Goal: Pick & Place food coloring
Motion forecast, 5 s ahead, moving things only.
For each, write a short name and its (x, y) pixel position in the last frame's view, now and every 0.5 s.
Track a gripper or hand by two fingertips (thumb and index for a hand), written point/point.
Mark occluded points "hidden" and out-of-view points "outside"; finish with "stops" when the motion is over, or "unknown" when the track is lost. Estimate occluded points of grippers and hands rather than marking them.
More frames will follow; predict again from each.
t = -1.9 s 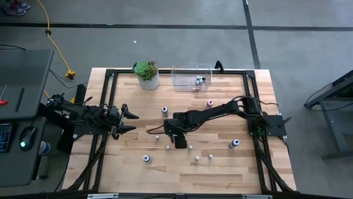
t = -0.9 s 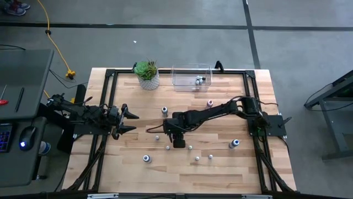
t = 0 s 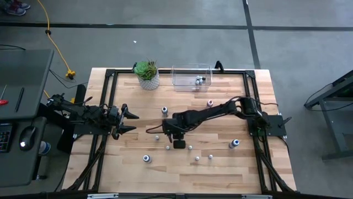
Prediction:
robot's right gripper: (174, 135)/(174, 133) (170, 124)/(171, 121) (173, 116)/(173, 114) (187, 90)/(188, 88) (198, 80)/(199, 78) (200, 77)/(202, 76) (203, 79)/(205, 78) (203, 82)/(205, 81) (201, 84)/(203, 83) stops

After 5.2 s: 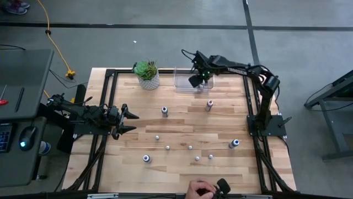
robot's right gripper: (198, 81)/(202, 78) (191, 76)/(194, 71) (198, 105)/(197, 99) (216, 133)/(216, 126) (218, 156)/(217, 150) (213, 159)/(212, 152) (211, 161)/(209, 154) (210, 160)/(209, 153) (211, 160)/(210, 155) (211, 159)/(211, 156) (207, 158)/(207, 156)

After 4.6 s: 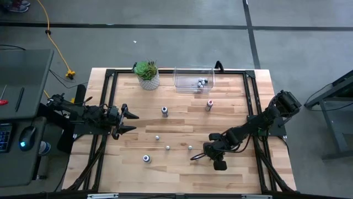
small white-capped food coloring bottle: (210, 157) (205, 155) (198, 135) (190, 107) hidden hidden hidden hidden hidden hidden hidden
human hand: outside outside outside outside outside outside (213, 198)/(220, 196) (211, 188)/(216, 187) (210, 184)/(214, 182) (212, 187)/(216, 185) (213, 186)/(218, 185)
robot's right gripper: (211, 158)/(211, 156) (206, 158)/(205, 157) (201, 144)/(201, 141) (191, 109)/(191, 106) (197, 78)/(198, 76) (202, 70)/(204, 69) (204, 75)/(205, 75) (206, 79)/(207, 78) (205, 80)/(207, 79) (204, 83)/(205, 82) (205, 83)/(207, 82)

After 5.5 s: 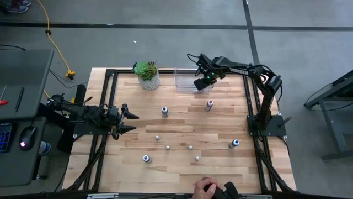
robot's right gripper: (205, 85)/(207, 84) (204, 85)/(207, 84) (203, 77)/(207, 75) (197, 74)/(199, 70) (193, 89)/(194, 84) (205, 111)/(204, 106) (207, 129)/(208, 125) (202, 147)/(204, 143) (201, 154)/(203, 150) (199, 155)/(201, 151) (197, 163)/(200, 154)

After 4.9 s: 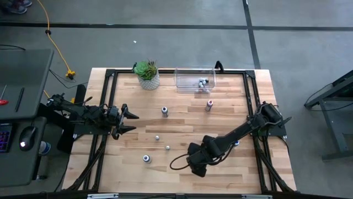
small white-capped food coloring bottle: hidden hidden hidden hidden hidden hidden hidden hidden hidden (191, 149) (185, 129)
robot's right gripper: (198, 161)/(201, 153) (195, 157)/(200, 150) (195, 161)/(200, 154) (195, 160)/(200, 155) (197, 160)/(199, 157) (197, 159)/(198, 157) (197, 159)/(198, 158) (197, 159)/(198, 158) (197, 158)/(197, 157) (196, 154)/(197, 153) (186, 131)/(187, 130)

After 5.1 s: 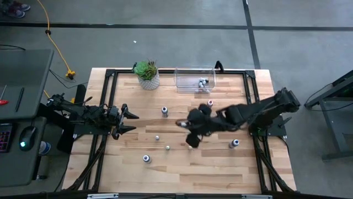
small white-capped food coloring bottle: (184, 124) (179, 83) hidden hidden hidden hidden hidden hidden hidden (202, 82) (202, 82)
human hand: outside outside outside (215, 191)/(220, 189) (214, 184)/(219, 184) (211, 181)/(216, 181) (209, 178)/(214, 178) (208, 177)/(213, 177) (208, 176)/(213, 176) (205, 183)/(211, 182) outside
robot's right gripper: (184, 125)/(185, 124) (180, 84)/(181, 82) (197, 63)/(199, 62) (207, 76)/(208, 75) (209, 82)/(210, 81) (207, 85)/(208, 84) (205, 86)/(207, 85) (205, 85)/(207, 84) (204, 84)/(207, 82) (200, 73)/(202, 70) (178, 76)/(178, 72)

